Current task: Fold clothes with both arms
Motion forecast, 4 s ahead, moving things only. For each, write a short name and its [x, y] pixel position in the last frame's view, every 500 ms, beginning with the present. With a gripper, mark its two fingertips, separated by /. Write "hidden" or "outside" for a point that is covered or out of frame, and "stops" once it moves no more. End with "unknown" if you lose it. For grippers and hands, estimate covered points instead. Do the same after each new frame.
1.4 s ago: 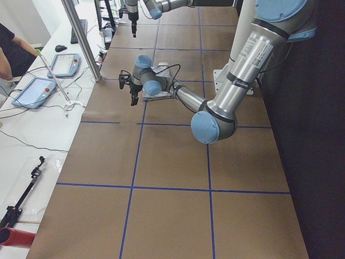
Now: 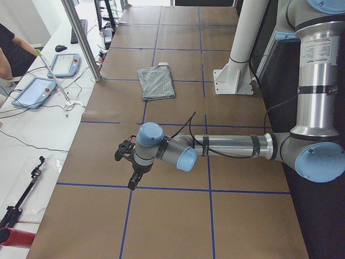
robot's left gripper: [132, 185]/[142, 169] [141, 182]/[148, 165] [149, 187]/[155, 169] [150, 190]/[157, 172] [149, 189]/[156, 171] [150, 188]/[154, 170] stops

